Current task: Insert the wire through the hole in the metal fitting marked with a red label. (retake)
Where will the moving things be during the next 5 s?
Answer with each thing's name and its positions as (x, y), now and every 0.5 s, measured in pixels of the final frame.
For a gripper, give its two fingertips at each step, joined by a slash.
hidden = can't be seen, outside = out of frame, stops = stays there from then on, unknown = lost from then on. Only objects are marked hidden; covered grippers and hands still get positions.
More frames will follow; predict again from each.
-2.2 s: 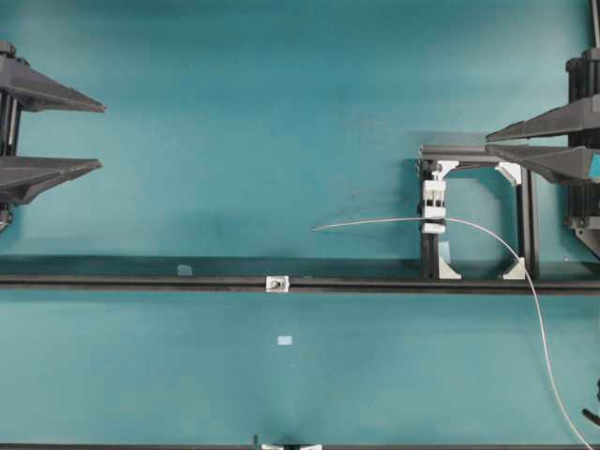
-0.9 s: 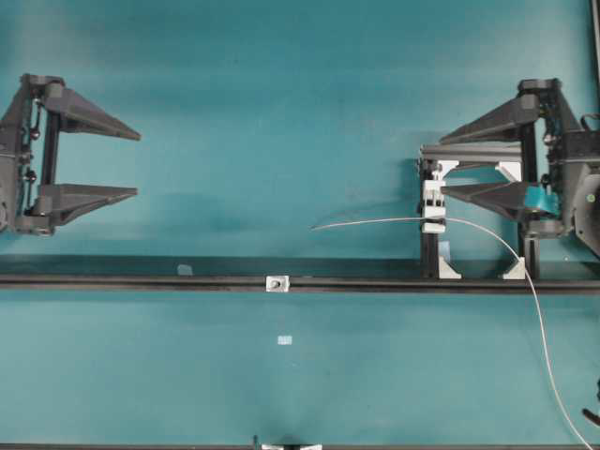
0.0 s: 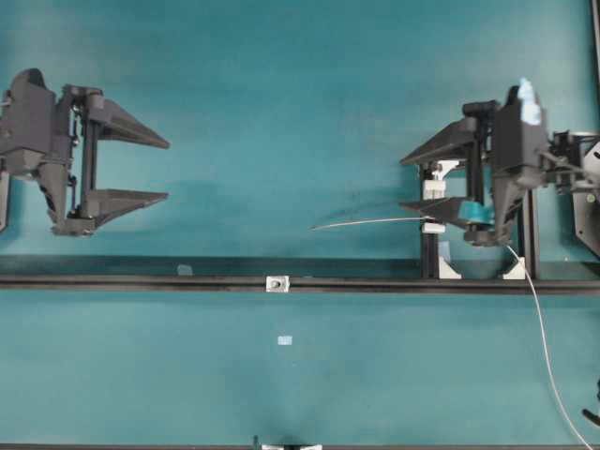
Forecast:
thin white wire: (512, 252) (512, 252) (512, 252) (512, 252) (512, 252) (512, 252) (512, 252) (510, 254) (507, 256) (487, 258) (476, 260)
robot's left gripper: (169, 149)/(168, 202) (179, 154)/(179, 205) (190, 157)/(190, 207) (193, 158)/(194, 207) (193, 157)/(194, 207) (193, 157)/(194, 206) (193, 158)/(194, 207) (193, 158)/(194, 207) (193, 157)/(194, 206) (194, 157)/(195, 205) (200, 156)/(201, 205)
robot's right gripper: (409, 210)/(411, 161) (386, 217)/(390, 171) (378, 224)/(382, 180) (367, 228)/(372, 184) (360, 227)/(365, 184) (354, 225)/(359, 182) (353, 224)/(358, 182) (353, 201)/(353, 199) (351, 199)/(351, 198) (350, 192)/(350, 190) (357, 189)/(357, 187)

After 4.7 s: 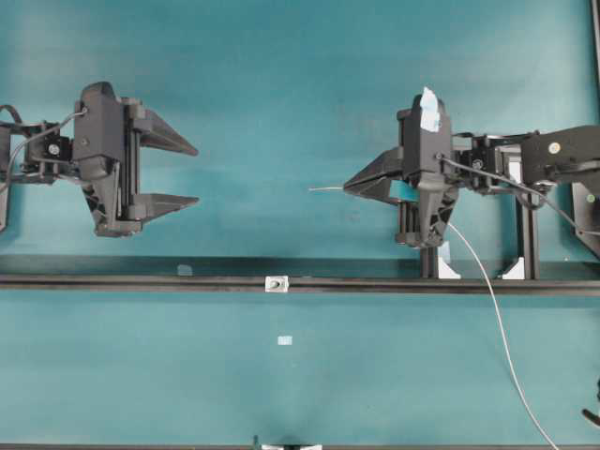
thin white wire: (476, 259) (476, 260) (471, 267) (466, 287) (468, 297) (460, 301) (461, 303) (462, 305) (462, 307) (460, 308) (457, 309)
robot's left gripper: (196, 157)/(197, 205) (201, 165)/(200, 213) (207, 180)/(205, 226) (239, 214)/(233, 261) (247, 238)/(238, 285) (251, 247)/(240, 294) (252, 248)/(242, 294) (253, 248)/(243, 295) (254, 250)/(243, 296) stops
robot's right gripper: (354, 189)/(355, 188) (359, 188)/(359, 187) (362, 210)/(362, 209) (364, 248)/(364, 246) (359, 276)/(359, 275) (351, 278)/(351, 276) (348, 284)/(348, 282) (347, 289)/(347, 288) (347, 291)/(347, 289) (343, 293)/(343, 292) (342, 294)/(342, 293)

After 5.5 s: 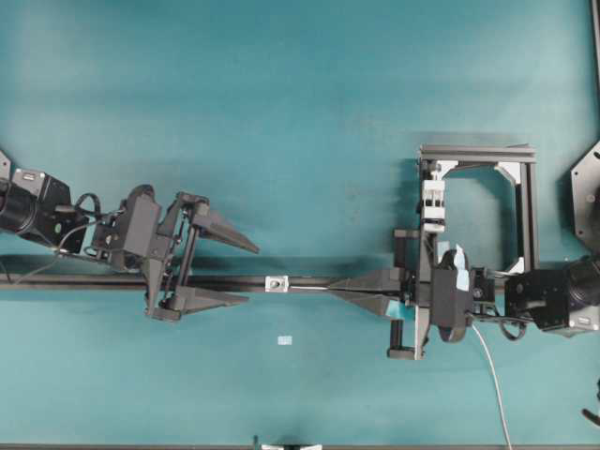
thin white wire: (455, 310) (448, 309) (435, 311) (424, 316) (415, 320) (412, 320) (412, 320) (412, 320) (412, 321) (410, 321) (393, 327)
robot's left gripper: (257, 254)/(247, 300) (257, 254)/(247, 300) (257, 254)/(247, 300) (257, 254)/(247, 300) (257, 254)/(247, 300) (257, 255)/(247, 300) (263, 260)/(254, 300) (258, 285)/(258, 285) (256, 285)/(256, 285) stops
robot's right gripper: (337, 294)/(337, 293) (332, 291)/(332, 290) (322, 287)/(322, 286) (310, 288)/(310, 286) (301, 289)/(301, 288) (298, 287)/(298, 286) (298, 288)/(298, 286) (298, 288)/(298, 287) (297, 290)/(297, 288) (296, 298)/(297, 286) (301, 324)/(304, 270)

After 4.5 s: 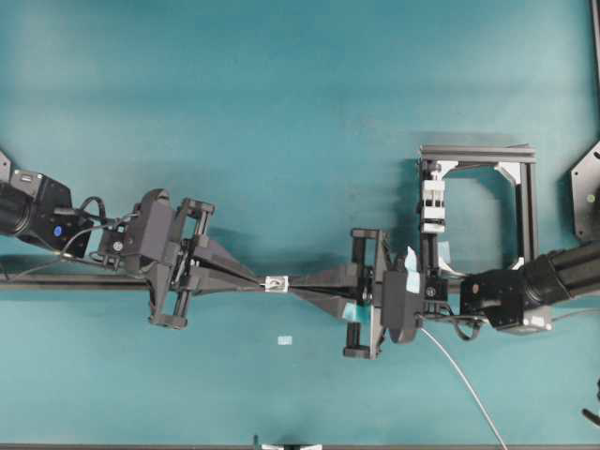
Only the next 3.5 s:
thin white wire: (411, 321) (393, 327) (370, 324) (354, 317) (352, 316) stops
robot's left gripper: (255, 285)/(255, 285) (252, 284)/(252, 284) (208, 271)/(208, 271) (165, 262)/(165, 262) (149, 266)/(149, 266) (157, 247)/(152, 272) (160, 238)/(150, 281) (159, 222)/(150, 266)
robot's right gripper: (296, 298)/(297, 287) (301, 324)/(304, 270) (304, 322)/(307, 269) (305, 322)/(307, 269) (304, 322)/(307, 269) (305, 322)/(307, 269) (305, 322)/(307, 269) (317, 308)/(320, 253)

